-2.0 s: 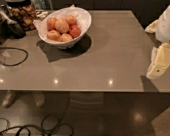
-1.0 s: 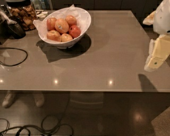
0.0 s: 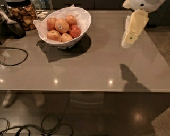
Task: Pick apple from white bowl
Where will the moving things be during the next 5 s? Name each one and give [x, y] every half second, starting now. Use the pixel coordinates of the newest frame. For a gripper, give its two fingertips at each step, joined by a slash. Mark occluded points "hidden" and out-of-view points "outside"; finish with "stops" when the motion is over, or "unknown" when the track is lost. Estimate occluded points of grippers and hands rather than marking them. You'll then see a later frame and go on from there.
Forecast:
robot gripper: [124, 46]/[124, 6] [116, 38]/[116, 3] [108, 30]/[108, 0] [94, 22]/[96, 0] [89, 18]/[91, 0] [82, 16]/[85, 0] [76, 15]/[79, 0] [74, 15]/[77, 0] [72, 15]/[75, 0] [70, 16]/[73, 0] [69, 16]/[71, 0]

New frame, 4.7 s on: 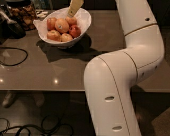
robot gripper: [70, 16]/[72, 0] [68, 17]/[71, 0] [67, 19]/[69, 0] [65, 21]/[68, 1] [64, 22]/[67, 2] [66, 21]/[68, 1] [67, 21]/[69, 1] [66, 22]/[67, 2] [65, 23]/[66, 3] [65, 24]/[65, 5] [65, 25]/[66, 6]

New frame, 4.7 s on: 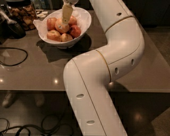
robot gripper: [65, 24]/[65, 5] [65, 25]/[66, 7] [66, 26]/[67, 8] [64, 27]/[65, 9] [63, 28]/[64, 10] [62, 28]/[63, 11] [63, 29]/[63, 12] [63, 30]/[63, 13] [64, 31]/[64, 14] [64, 32]/[64, 15] [64, 33]/[64, 16]

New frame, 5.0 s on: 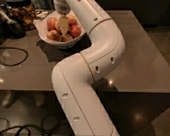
apple with sticker: [62, 26] [62, 26] [62, 26] [62, 26] [62, 26] [62, 26] [62, 24] [62, 22] [62, 25] stops
robot gripper: [64, 33]/[64, 16] [65, 33]/[64, 17] [65, 33]/[64, 17] [64, 31]/[64, 20] [64, 31]/[63, 21] [64, 31]/[63, 21] [63, 28]/[63, 19] [62, 25]/[62, 17] [63, 19]/[63, 18] [65, 20]/[65, 19] [66, 22]/[66, 21]

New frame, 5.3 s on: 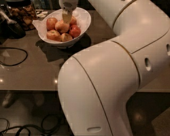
robot gripper: [67, 23]/[67, 22] [66, 29]/[67, 19] [65, 34]/[67, 15] [64, 34]/[67, 14] [63, 32]/[66, 13] [63, 31]/[65, 12] [63, 30]/[65, 12] [63, 30]/[65, 12] [63, 31]/[65, 13] [63, 31]/[64, 14] [63, 32]/[64, 15]

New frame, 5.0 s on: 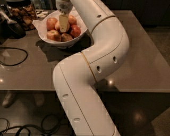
robot gripper: [63, 32]/[64, 15] [63, 32]/[64, 16] [63, 32]/[64, 16] [63, 33]/[64, 17] [64, 33]/[65, 17] [64, 33]/[65, 18] [64, 32]/[65, 21] [64, 32]/[65, 21] [64, 31]/[64, 21] [63, 31]/[63, 21] [62, 30]/[62, 20]

